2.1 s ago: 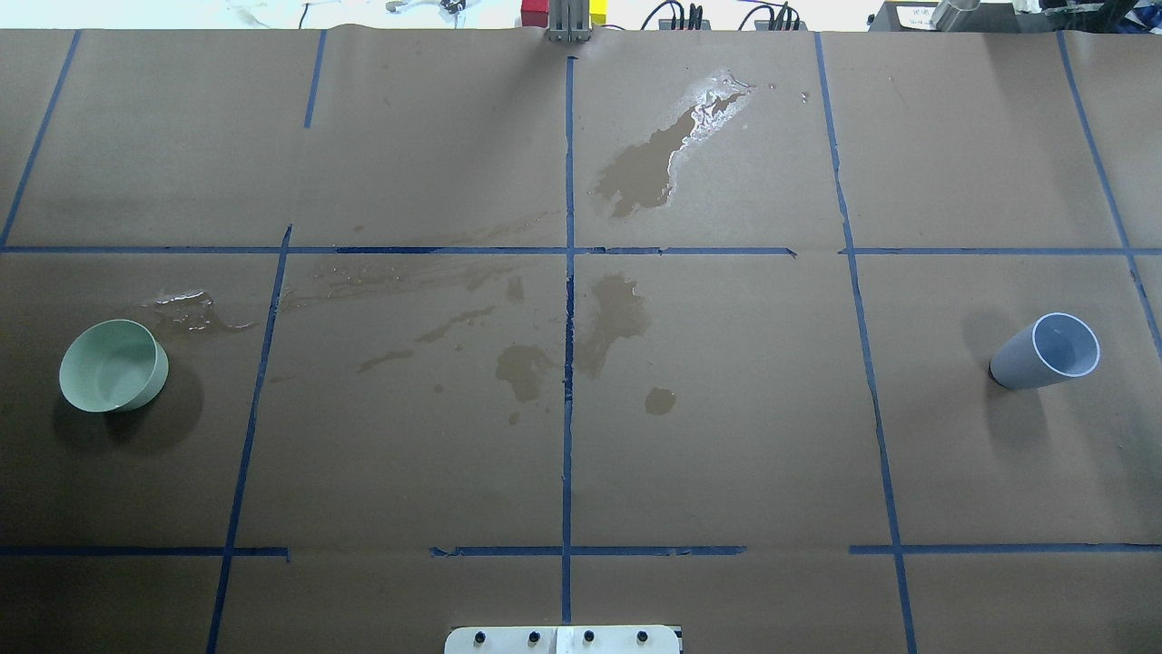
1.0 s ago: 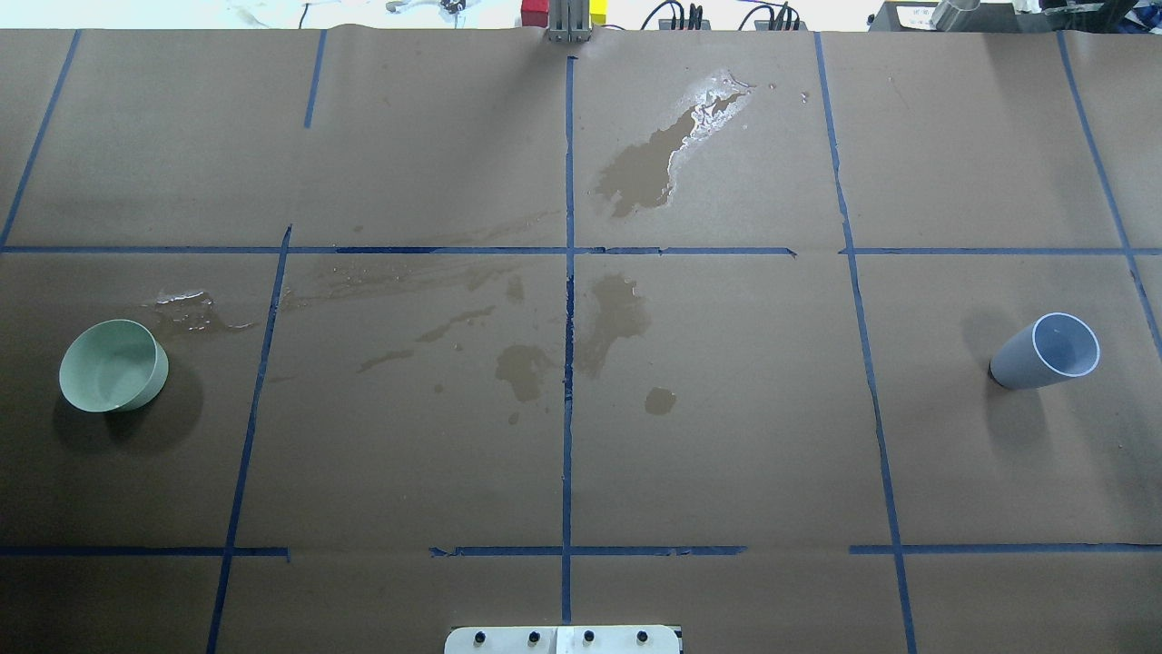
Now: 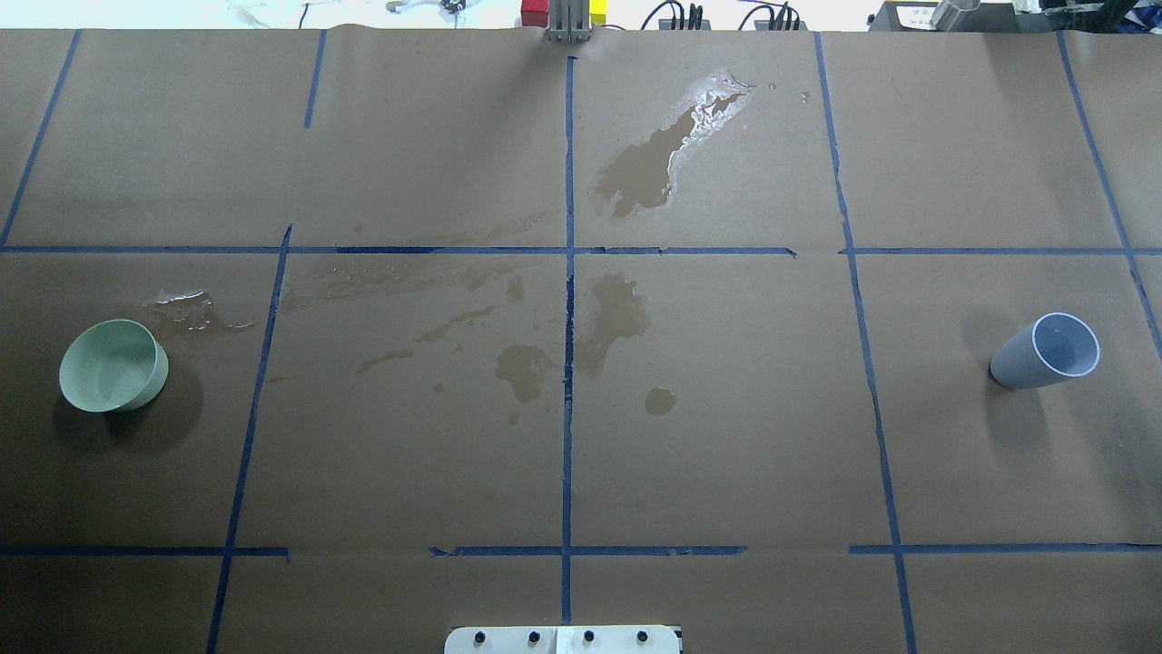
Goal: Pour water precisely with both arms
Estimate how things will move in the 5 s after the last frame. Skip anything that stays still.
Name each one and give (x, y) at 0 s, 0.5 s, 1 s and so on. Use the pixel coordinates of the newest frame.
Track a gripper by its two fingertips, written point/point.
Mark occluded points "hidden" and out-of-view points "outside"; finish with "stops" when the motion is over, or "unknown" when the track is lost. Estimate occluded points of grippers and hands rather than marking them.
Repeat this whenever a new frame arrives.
light green bowl: (114, 367) (114, 367) (114, 367) (114, 368) (113, 370) (134, 367) (304, 338) (470, 328) (578, 349) (582, 360) (575, 361)
robot's left gripper: outside outside outside/(4, 315) (11, 364)/(79, 360) (36, 378)/(84, 376) (75, 372)/(79, 372) (206, 324)/(208, 324) (451, 342)/(453, 341) (535, 363)/(537, 362) (533, 371)/(535, 370) (516, 370)/(540, 366)

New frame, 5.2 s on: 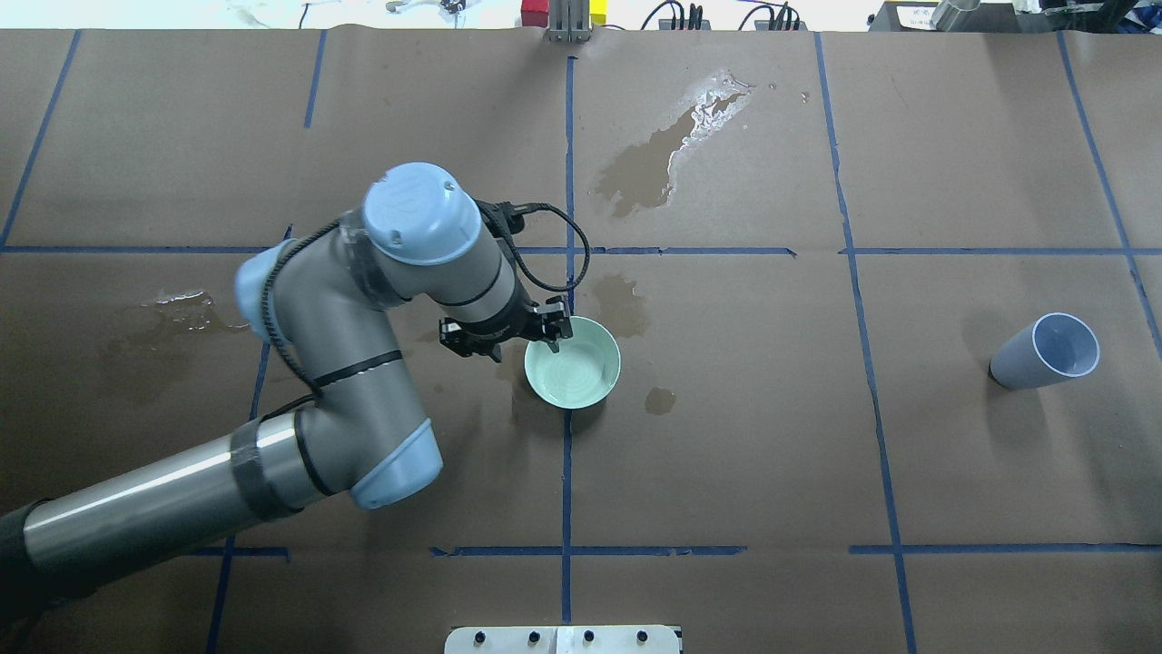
robot's left gripper: (502, 358)/(546, 350) (451, 343)/(522, 328) (434, 327)/(505, 311) (422, 320)/(493, 303) (417, 320)/(488, 300) stops
robot's right gripper: outside (1136, 311)/outside (1119, 343)/outside (1121, 372)/outside (1135, 382)/outside (1107, 394)/(1158, 368) (1077, 409)/(1130, 383) (1043, 404)/(1104, 382) (1039, 383)/(1103, 371) stops

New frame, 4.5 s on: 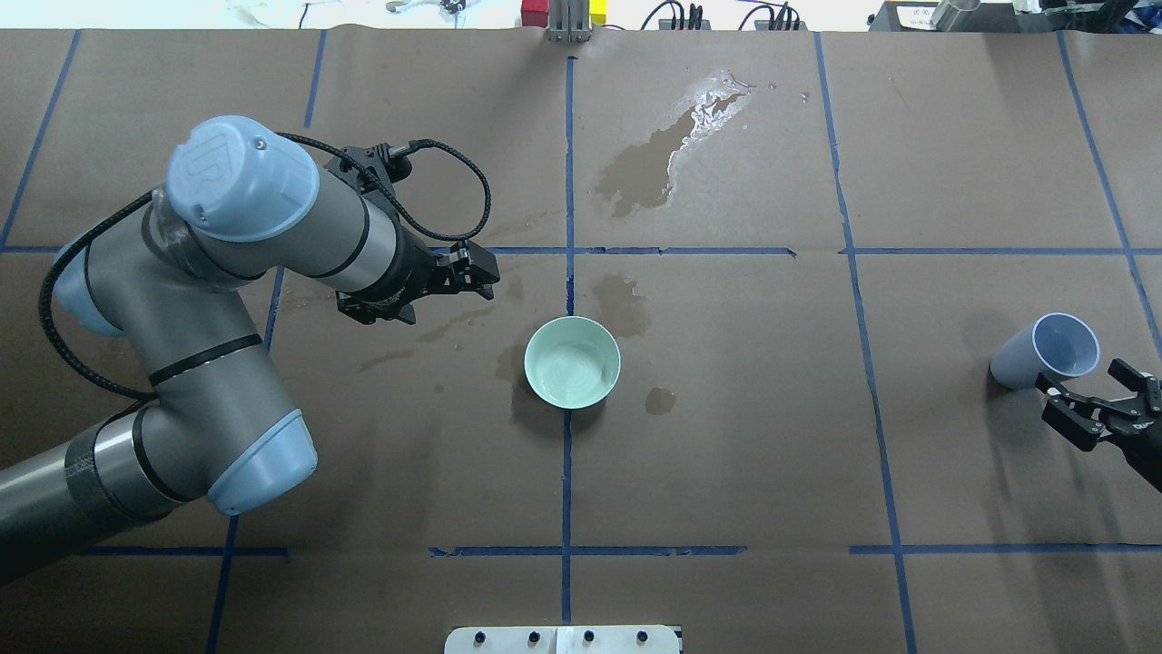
robot's right gripper: (1039, 377)/(1107, 367) (1031, 378)/(1101, 367) (1017, 373)/(1086, 363) (1011, 375)/(1079, 365) (1001, 377)/(1068, 368) (998, 379)/(1064, 370) (994, 377)/(1059, 368) (1001, 370)/(1068, 362) (999, 358)/(1066, 352) (1000, 351)/(1066, 345) (998, 339)/(1064, 335)

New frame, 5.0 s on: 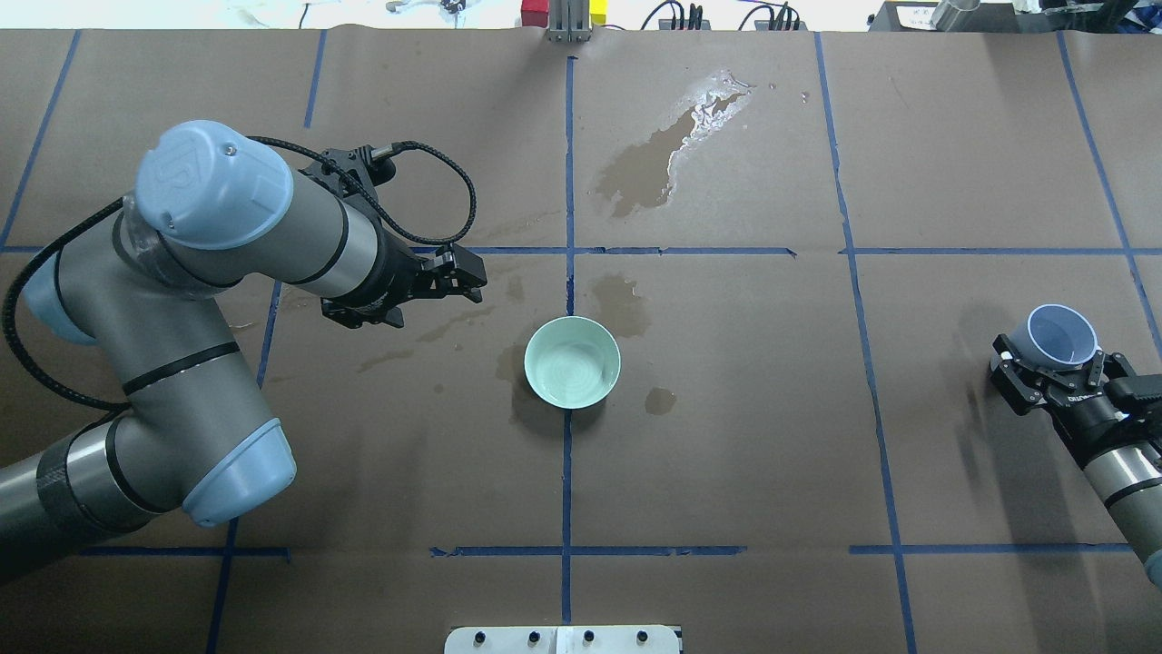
tall blue cup: (1044, 345) (1044, 342) (1022, 331) (945, 318) (821, 308) (712, 315) (659, 327) stops
robot's left gripper: (403, 318)/(474, 295) (402, 317)/(474, 294) (402, 318)/(473, 294) (399, 317)/(470, 294) (396, 313)/(467, 290) (392, 307)/(463, 283) (385, 303)/(456, 279) stops
robot's right gripper: (998, 338)/(1065, 334) (1006, 331)/(1066, 328) (988, 318)/(1049, 311) (892, 302)/(954, 287) (763, 280)/(825, 264) (661, 307)/(723, 287) (617, 321)/(676, 292) (627, 316)/(670, 279) (628, 317)/(665, 279) stops

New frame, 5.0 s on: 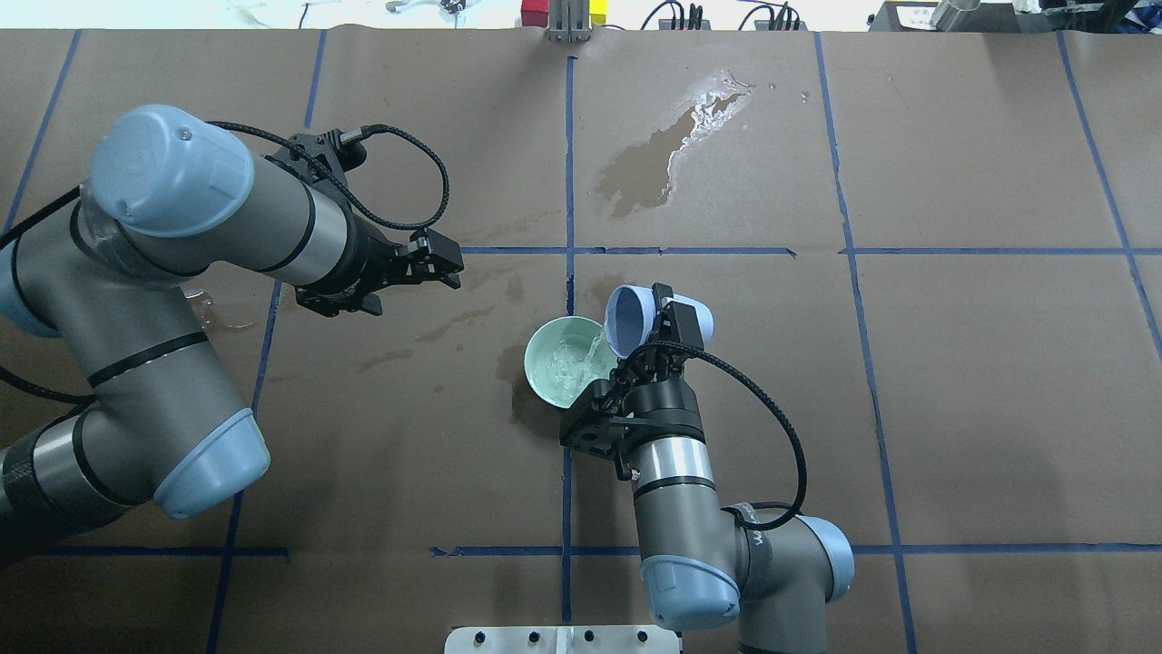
tall blue cup: (657, 322) (646, 323) (651, 323) (724, 328) (832, 335) (898, 326) (964, 317) (1028, 309) (1035, 311) (1043, 312) (1059, 314)
robot's right gripper: (624, 318)/(657, 279) (614, 319)/(656, 281) (610, 311)/(669, 281) (673, 314)/(736, 301) (803, 319)/(862, 311) (933, 311)/(993, 304) (988, 300)/(1047, 298) (991, 295)/(1050, 294) (999, 296)/(1057, 296) (1007, 300)/(1068, 300) (1025, 309)/(1089, 308)

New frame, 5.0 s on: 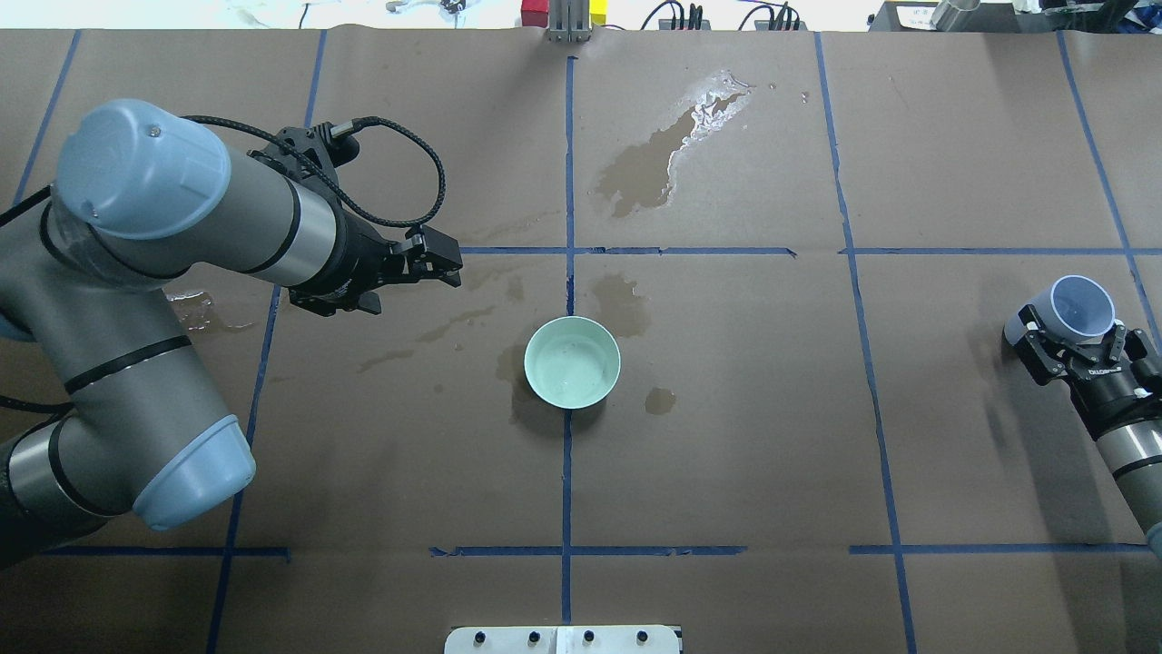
robot's left gripper: (381, 304)/(453, 279) (381, 304)/(453, 278) (381, 305)/(453, 278) (381, 304)/(453, 278) (379, 300)/(451, 273) (368, 295)/(440, 268) (372, 312)/(443, 286) (410, 358)/(481, 338) (461, 379)/(530, 363) (485, 380)/(548, 363) (506, 389)/(557, 375)
robot's right gripper: (1024, 308)/(1088, 307) (1020, 300)/(1085, 296) (1032, 296)/(1099, 289) (1047, 294)/(1113, 287) (1064, 270)/(1129, 261) (1105, 224)/outside (1137, 175)/outside outside outside outside outside

